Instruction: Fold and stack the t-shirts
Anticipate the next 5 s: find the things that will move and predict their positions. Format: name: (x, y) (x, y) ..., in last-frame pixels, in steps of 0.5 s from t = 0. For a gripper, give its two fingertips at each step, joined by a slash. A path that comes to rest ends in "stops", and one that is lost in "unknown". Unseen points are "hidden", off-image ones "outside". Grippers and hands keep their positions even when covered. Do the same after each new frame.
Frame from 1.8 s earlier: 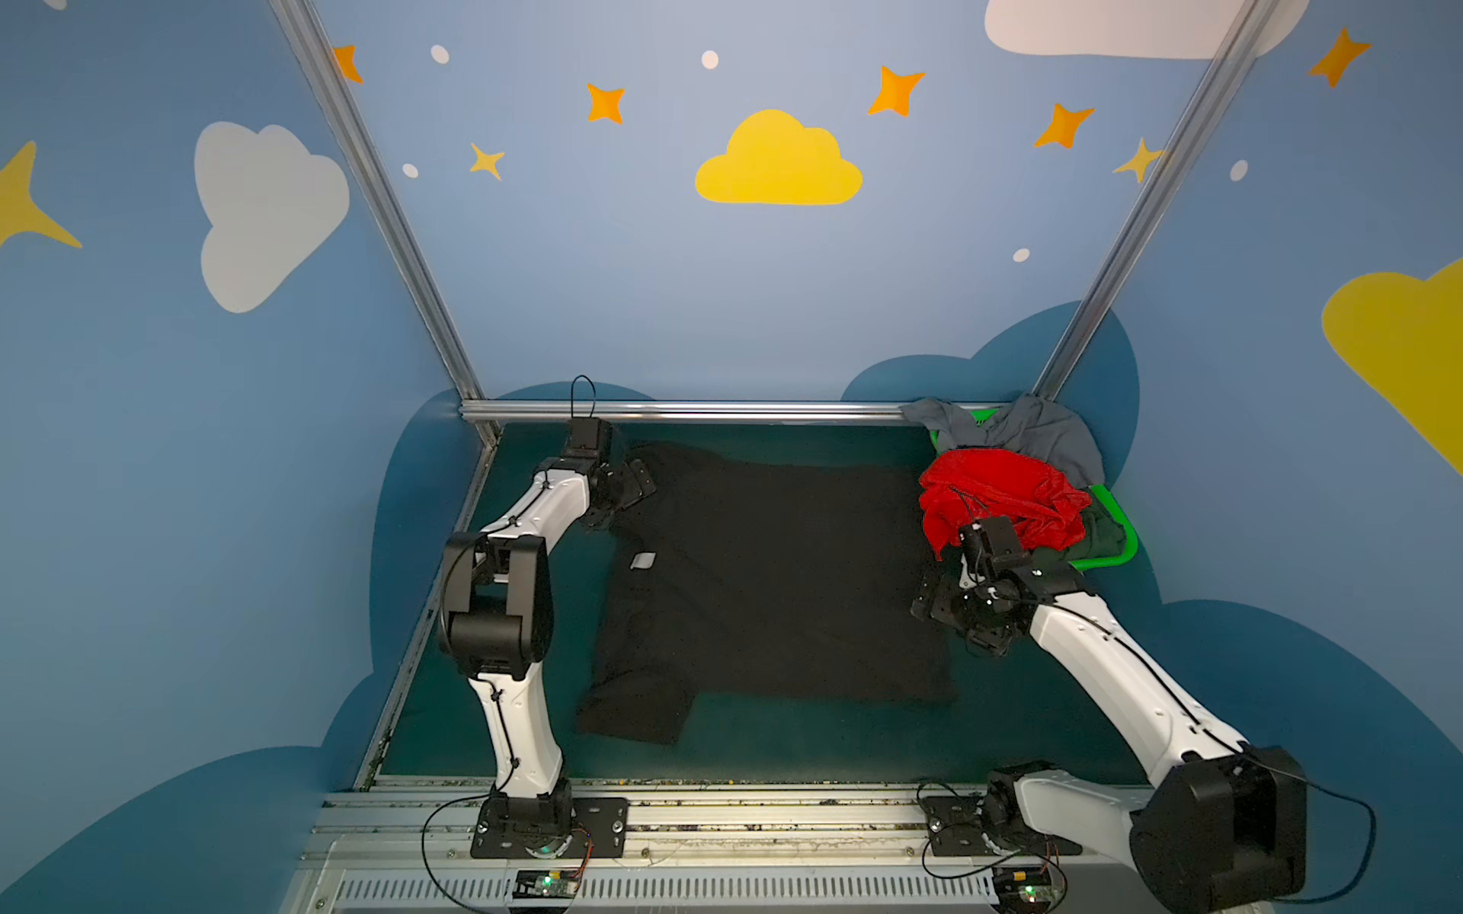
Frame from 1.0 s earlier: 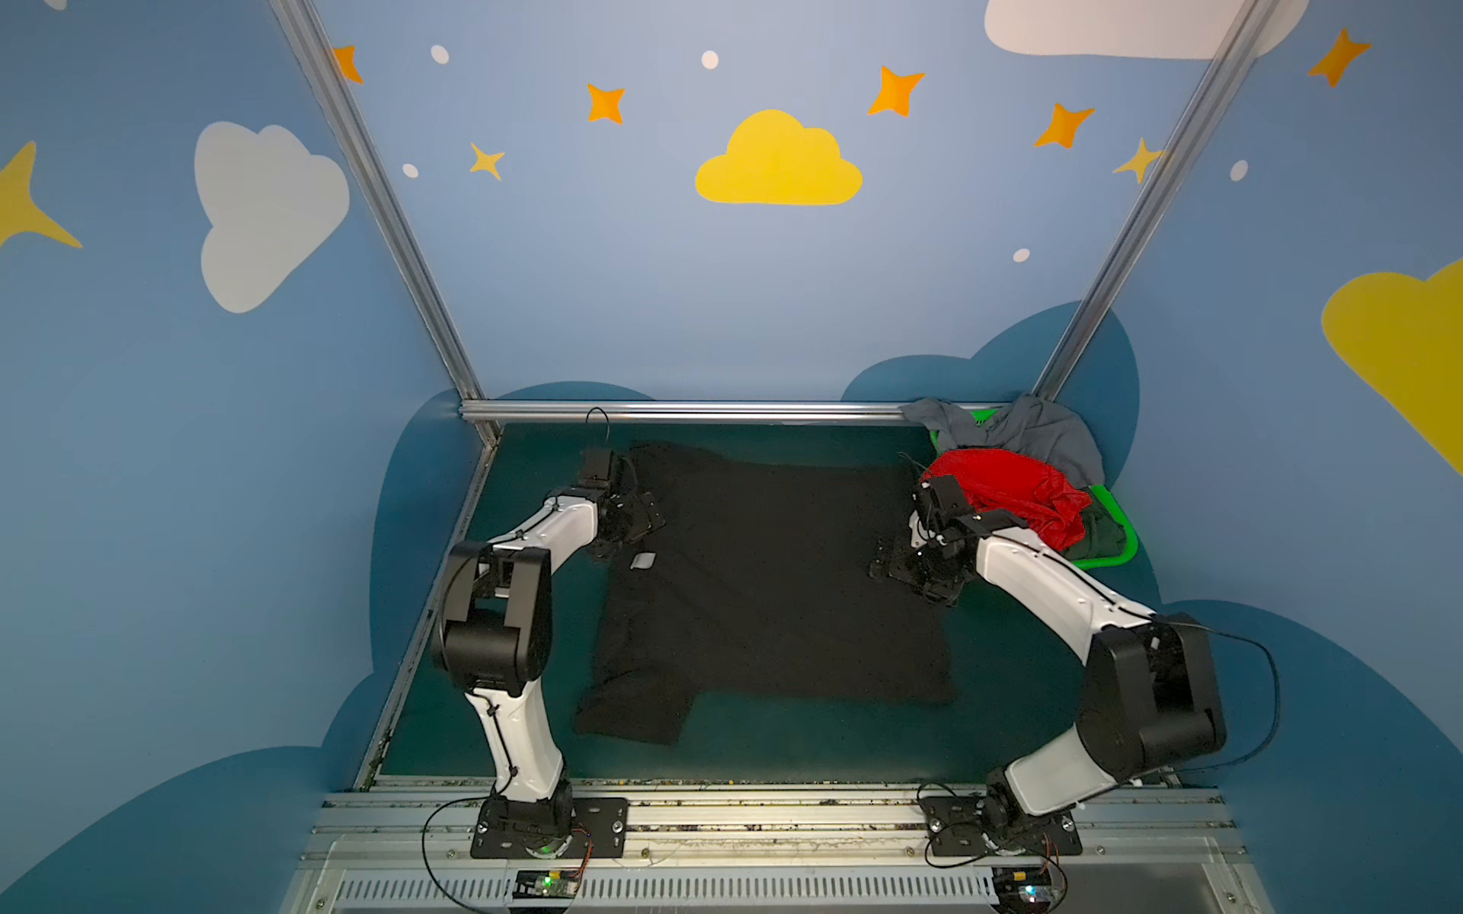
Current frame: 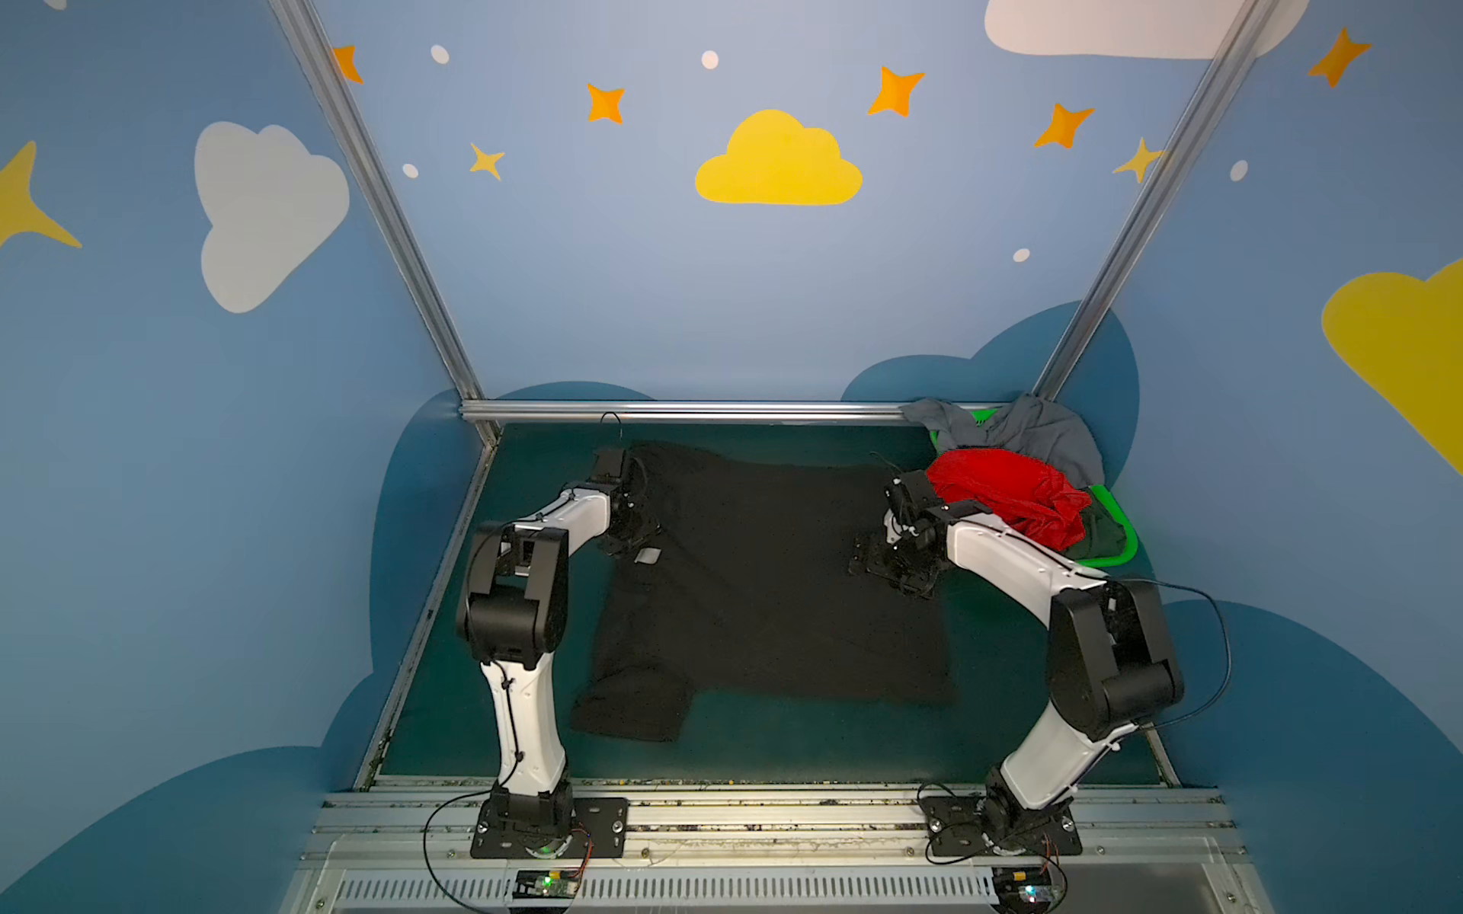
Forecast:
black t-shirt: (761, 583) (761, 583) (759, 583) (757, 583) (757, 583) (757, 583) (752, 585) (724, 596) stops
left gripper: (638, 537)/(631, 546) (632, 541)/(626, 548) (617, 537)/(610, 544) (579, 537)/(565, 550) (646, 567)/(626, 585) (651, 580)/(639, 589) (597, 580)/(588, 590) (570, 585)/(557, 597) (587, 540)/(568, 553) (605, 497)/(584, 509) (618, 467)/(596, 478)
right gripper: (864, 555)/(878, 578) (868, 559)/(880, 580) (871, 562)/(882, 583) (875, 569)/(887, 589) (875, 569)/(887, 590) (875, 569)/(887, 590) (878, 569)/(889, 590) (881, 537)/(895, 559) (874, 489)/(888, 509) (868, 477)/(883, 496) (865, 467)/(882, 484)

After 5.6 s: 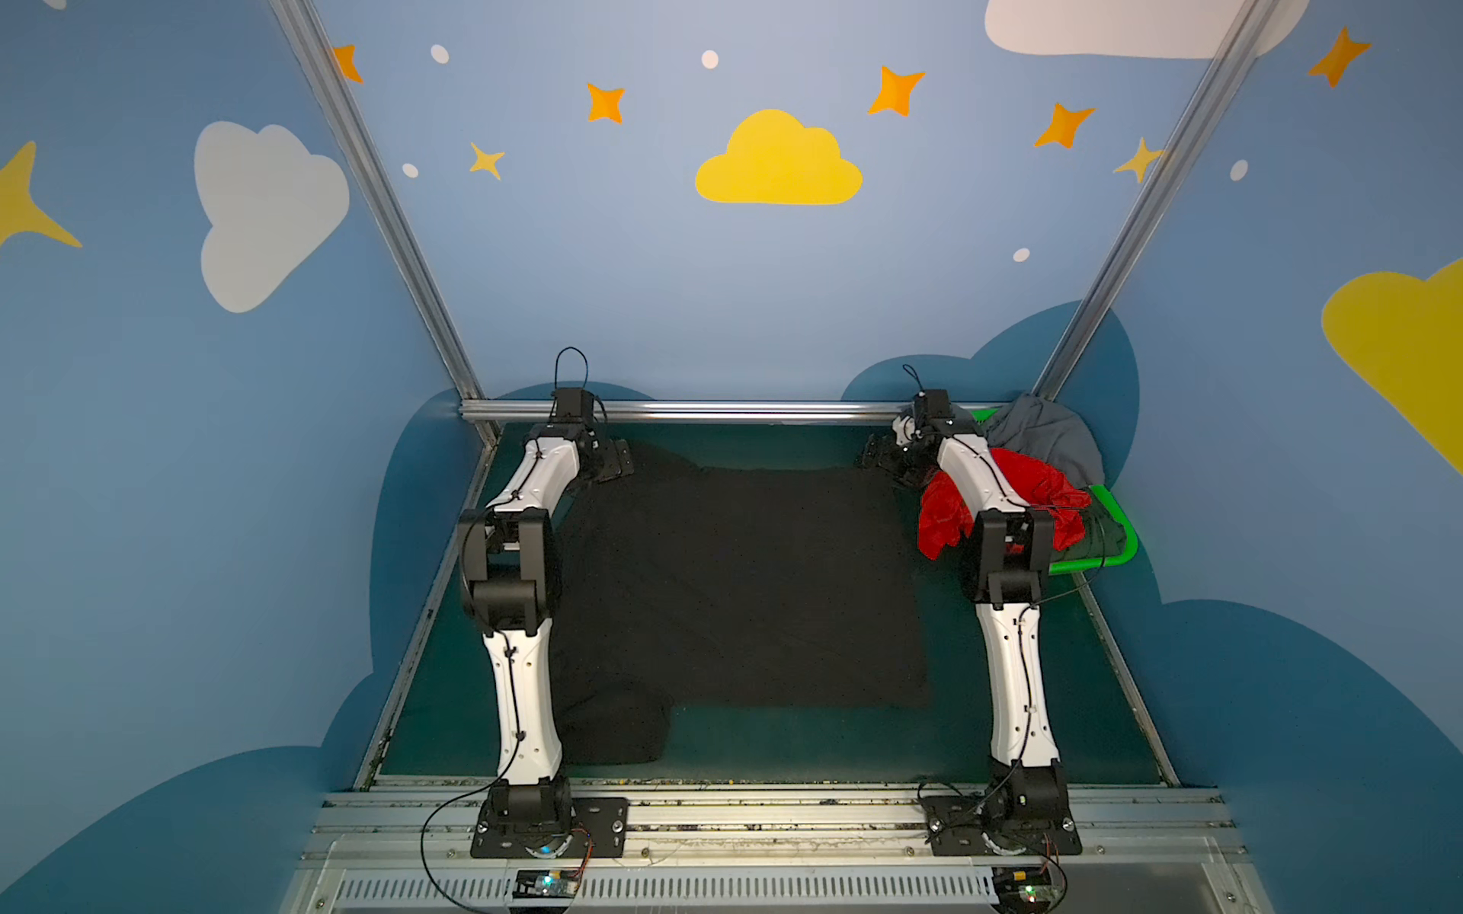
left gripper: (622, 462)/(601, 473) (615, 457)/(595, 469) (617, 448)/(594, 458) (626, 450)/(601, 459) (629, 448)/(622, 452) (627, 440)/(620, 444) (620, 433)/(613, 438) (607, 461)/(600, 465) (595, 479)/(588, 483) (590, 501)/(583, 506) (577, 522)/(570, 526)
right gripper: (869, 462)/(887, 475) (873, 468)/(883, 475) (869, 475)/(876, 482) (841, 477)/(848, 484) (850, 473)/(857, 480) (859, 462)/(866, 468) (877, 457)/(884, 464) (887, 458)/(894, 464) (896, 459)/(902, 466) (900, 474)/(907, 481) (899, 490)/(905, 497)

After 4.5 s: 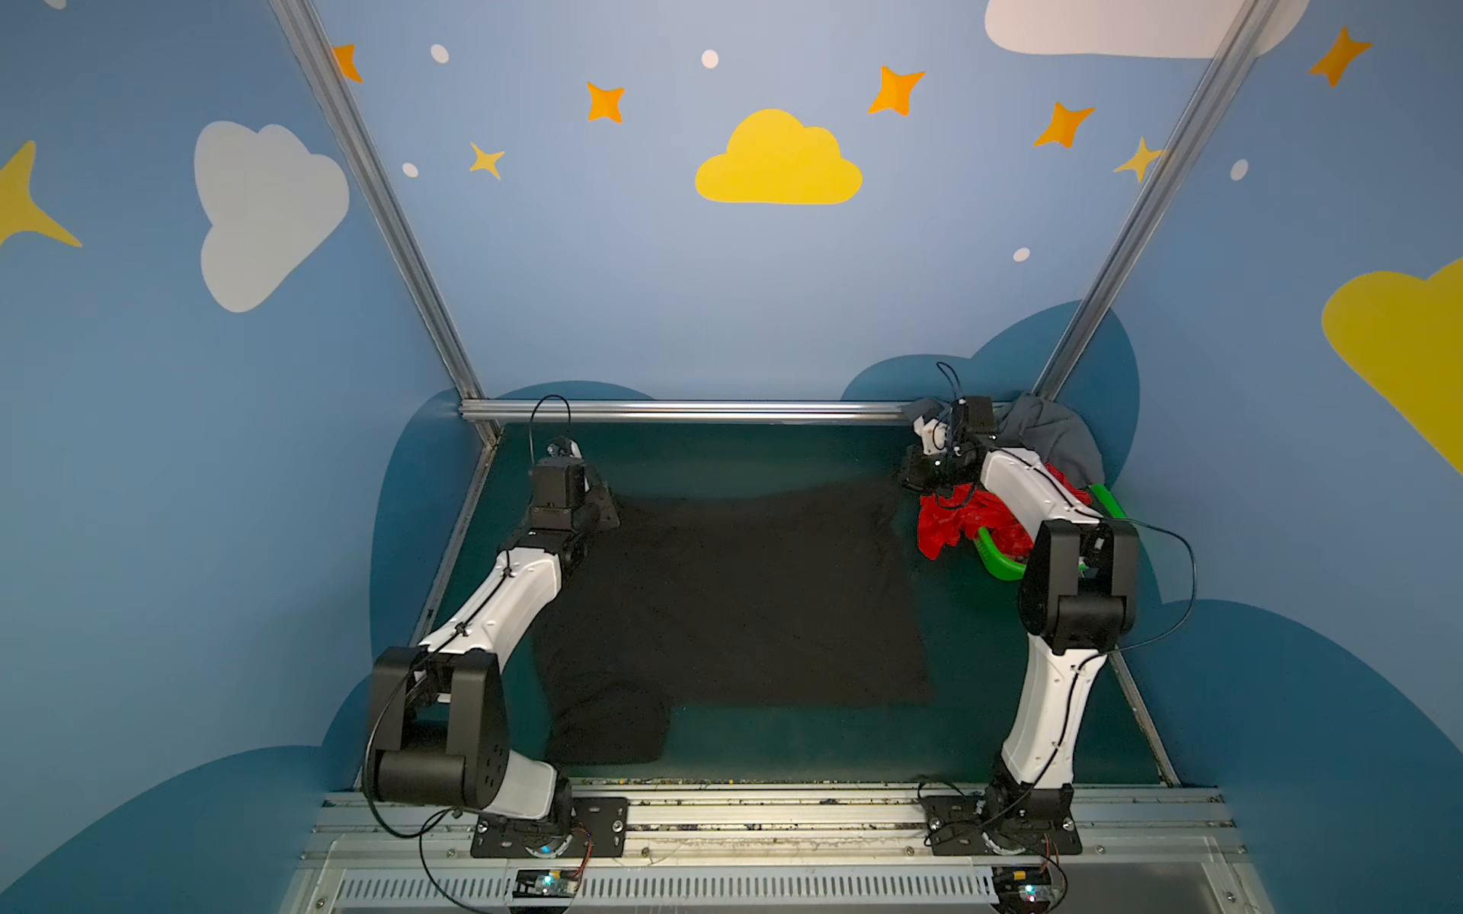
left gripper: (590, 503)/(583, 507) (576, 523)/(569, 528) (568, 540)/(560, 545) (565, 557)/(550, 564) (584, 547)/(552, 556) (623, 554)/(593, 561) (626, 564)/(598, 570) (624, 553)/(597, 560) (620, 533)/(593, 543) (613, 545)/(591, 559) (626, 564)/(608, 578)
right gripper: (901, 475)/(907, 482) (898, 491)/(905, 498) (903, 510)/(910, 517) (903, 523)/(910, 530) stops

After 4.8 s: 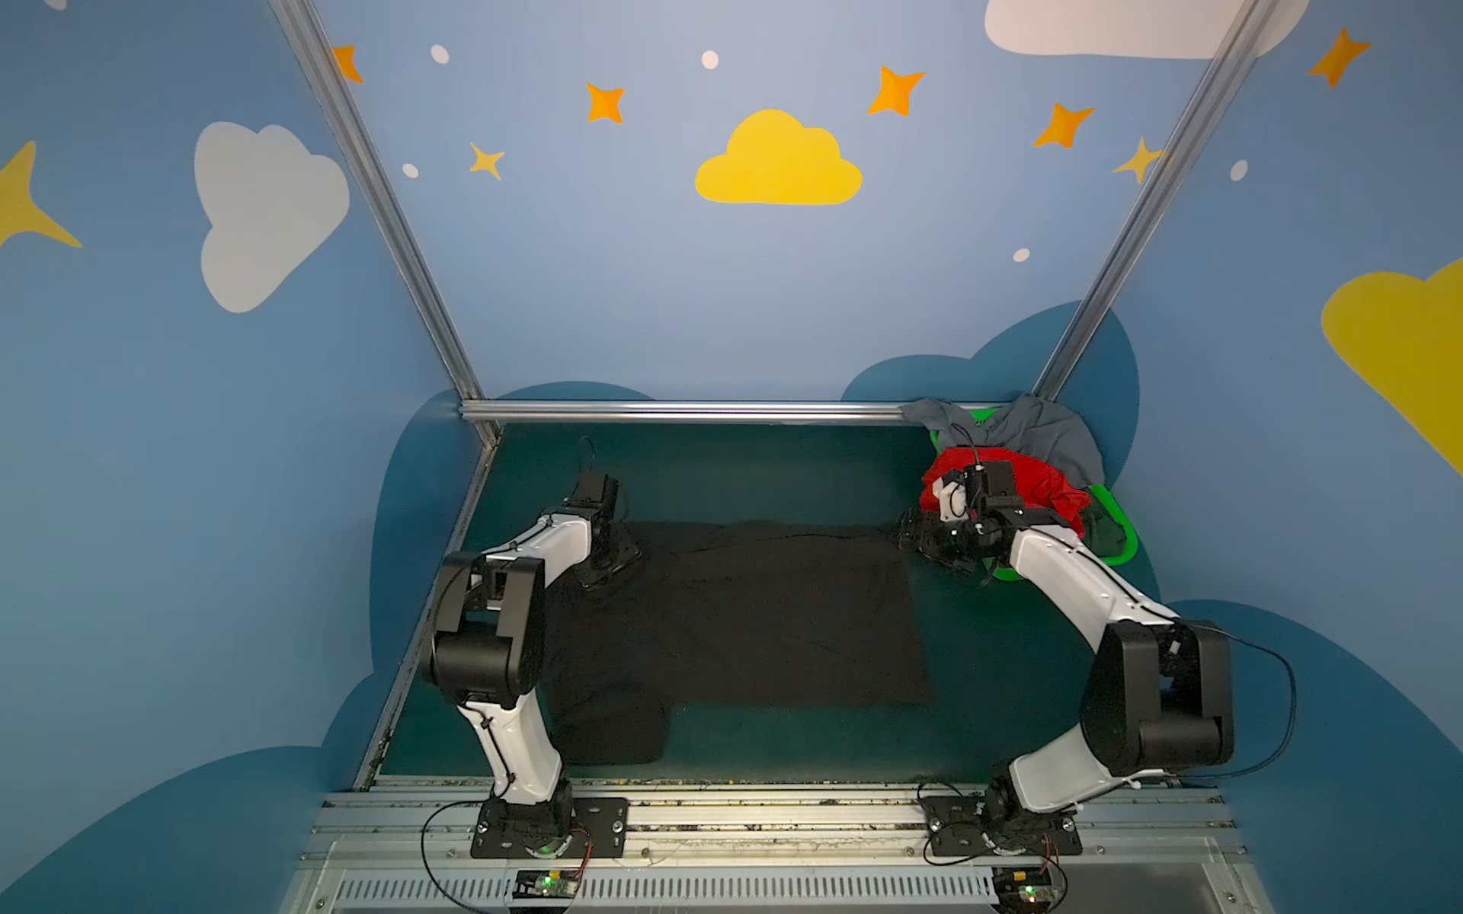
left gripper: (624, 560)/(603, 576) (628, 570)/(614, 581) (627, 580)/(618, 587) (611, 617)/(602, 624) (619, 577)/(593, 583) (651, 581)/(630, 592) (666, 597)/(652, 605) (662, 621)/(651, 628) (628, 607)/(607, 612) (605, 603)/(579, 607) (605, 624)/(581, 628)

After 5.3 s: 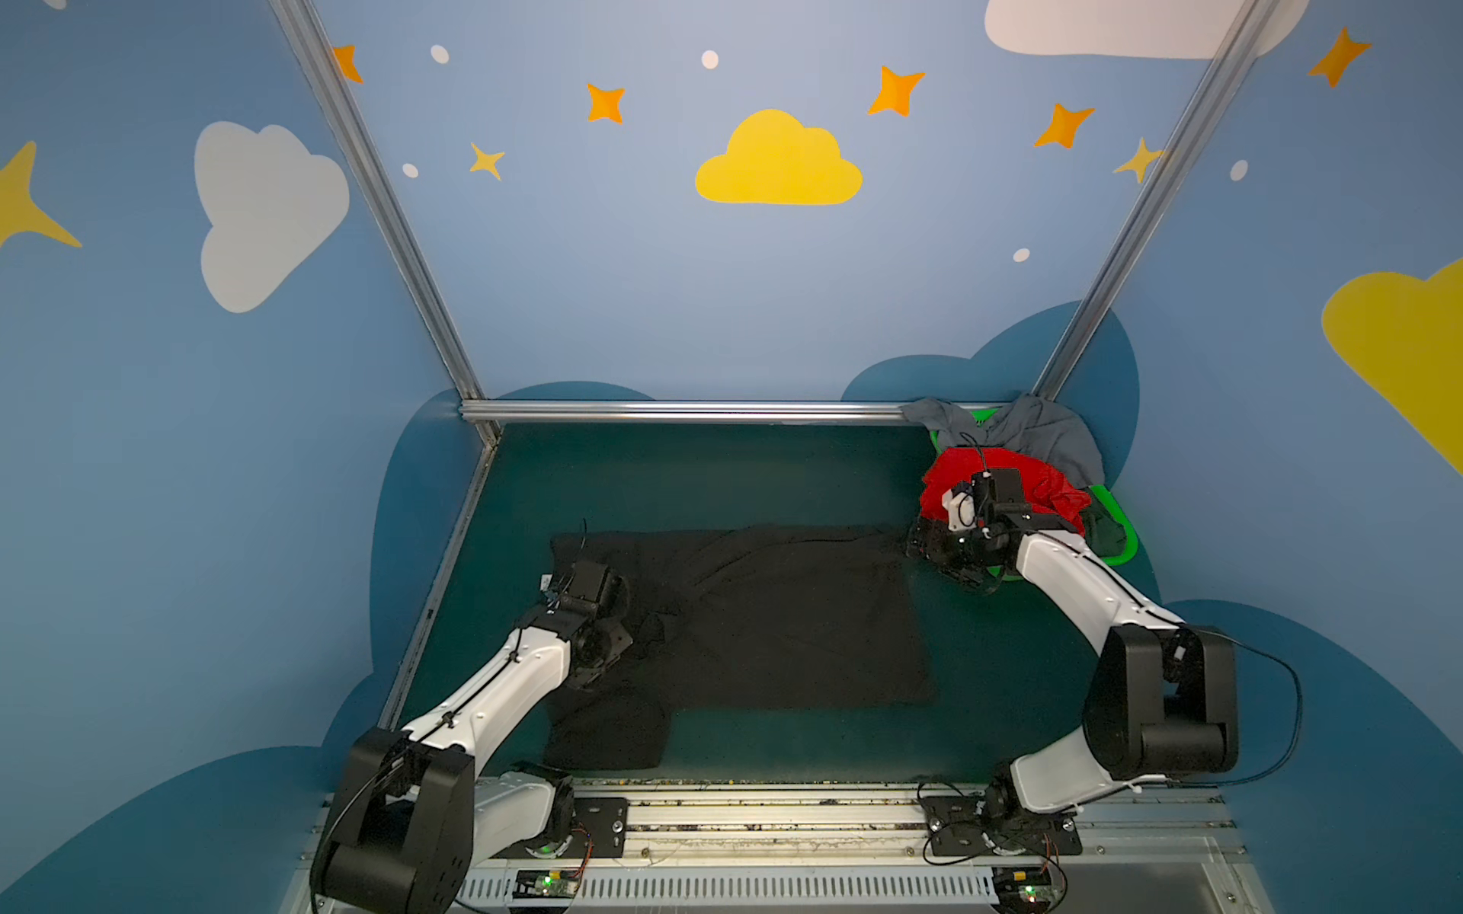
left gripper: (601, 631)/(578, 635) (588, 658)/(565, 663) (585, 631)/(553, 635) (599, 612)/(567, 619) (612, 599)/(581, 608) (599, 610)/(581, 617) (582, 601)/(576, 608) (571, 585)/(564, 592) stops
right gripper: (907, 532)/(921, 548) (910, 532)/(923, 551) (901, 523)/(919, 544) (878, 514)/(896, 535) (885, 524)/(898, 539) (885, 530)/(894, 539) (888, 534)/(895, 541) (898, 545)/(905, 552) (905, 559)/(912, 566) stops

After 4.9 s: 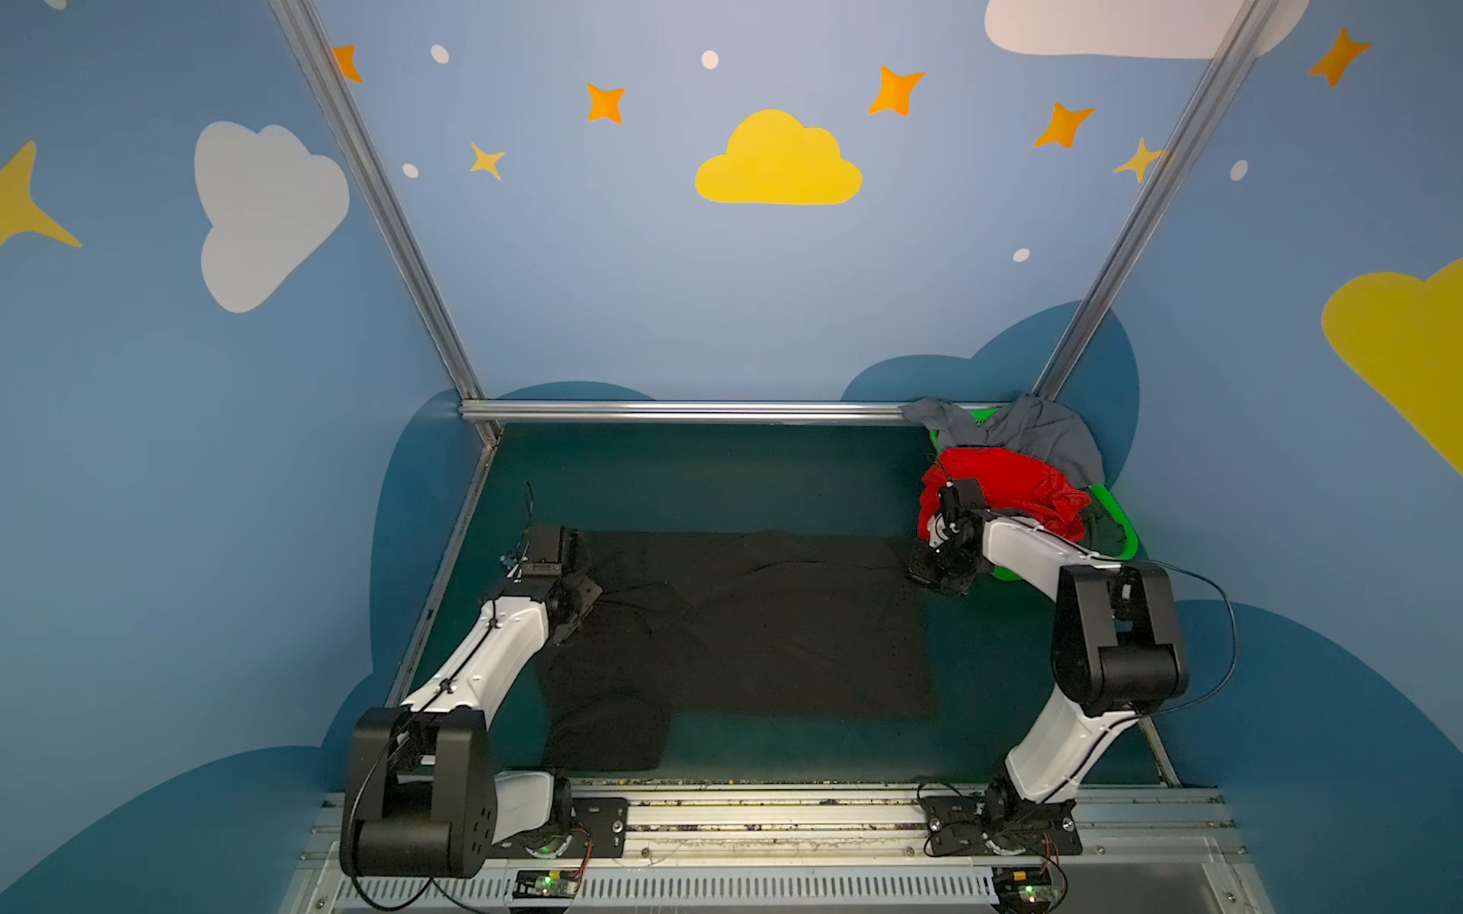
black t-shirt: (720, 635) (722, 635) (722, 635) (722, 635) (722, 635) (726, 610) (731, 567) stops
left gripper: (569, 590)/(562, 596) (574, 599)/(567, 606) (585, 594)/(565, 606) (598, 577)/(576, 592) (603, 574)/(589, 586) (607, 550)/(596, 562) (616, 517)/(603, 529) (609, 530)/(583, 544) (599, 583)/(569, 595) (592, 622)/(560, 634) (590, 640)/(558, 651)
right gripper: (910, 567)/(917, 574) (917, 571)/(923, 580) (896, 555)/(912, 576) (875, 544)/(893, 562) (873, 562)/(886, 574) (869, 542)/(880, 552) (874, 506)/(886, 519) (893, 536)/(911, 557) (901, 580)/(919, 602) (903, 614)/(921, 637) (898, 626)/(917, 647)

